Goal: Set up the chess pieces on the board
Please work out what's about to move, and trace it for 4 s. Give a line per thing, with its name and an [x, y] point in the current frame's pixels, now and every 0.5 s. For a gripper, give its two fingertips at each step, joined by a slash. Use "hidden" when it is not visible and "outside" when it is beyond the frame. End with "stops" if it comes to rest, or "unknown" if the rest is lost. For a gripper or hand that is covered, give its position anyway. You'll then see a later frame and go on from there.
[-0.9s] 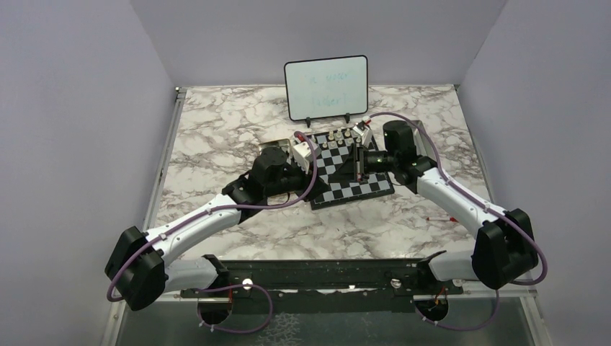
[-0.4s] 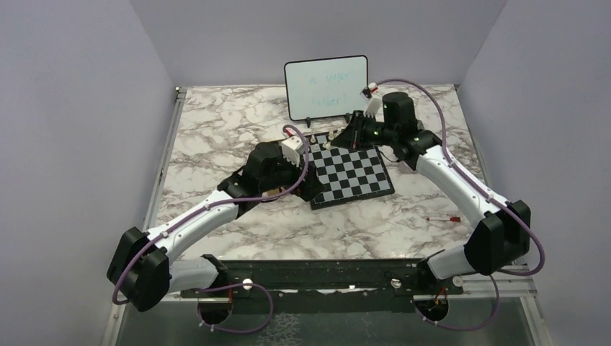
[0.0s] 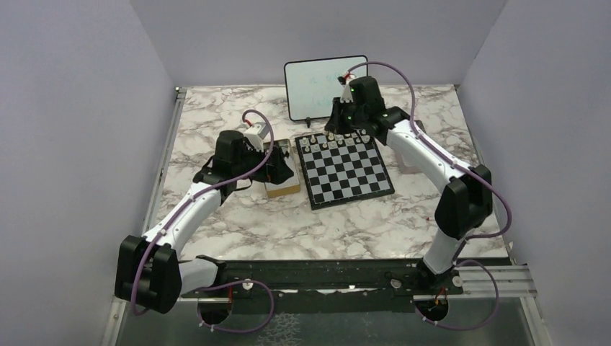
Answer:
robot's left gripper: [273, 168]/[293, 173] [261, 176]/[283, 183] [259, 175]/[282, 182] [260, 175]/[282, 182] [260, 175]/[282, 183] [259, 175]/[282, 182] [261, 171]/[284, 176] [267, 140]/[289, 146] [264, 158]/[285, 164]
robot's right gripper: [326, 128]/[328, 128] [321, 127]/[322, 126] [320, 130]/[322, 130] [321, 135]/[322, 134] [319, 137]/[323, 136] [316, 134]/[322, 132] [320, 125]/[336, 122] [339, 138]/[367, 134] [351, 164]/[376, 163]

